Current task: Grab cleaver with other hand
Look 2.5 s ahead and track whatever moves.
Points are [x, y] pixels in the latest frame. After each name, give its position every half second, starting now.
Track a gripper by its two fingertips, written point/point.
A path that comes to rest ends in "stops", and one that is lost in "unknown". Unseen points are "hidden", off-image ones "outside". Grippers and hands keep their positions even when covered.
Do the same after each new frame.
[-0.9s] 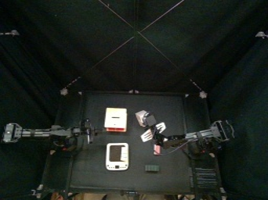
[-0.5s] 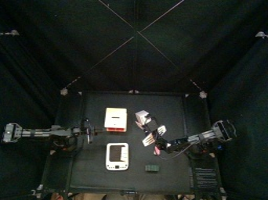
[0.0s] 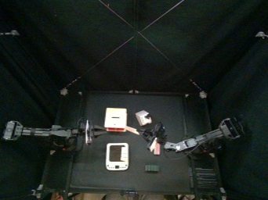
small cleaver: [134, 131] [127, 134] [125, 135] [120, 137] [119, 139] [119, 139]
left gripper: [106, 130]/[106, 132] [108, 129]/[108, 138] [110, 130]/[109, 138] [110, 132]/[110, 141] [112, 135]/[111, 141] [112, 137]/[111, 139]
right gripper: [137, 130]/[137, 132] [133, 134]/[133, 136] [131, 135]/[131, 137] [127, 138]/[126, 140] stops

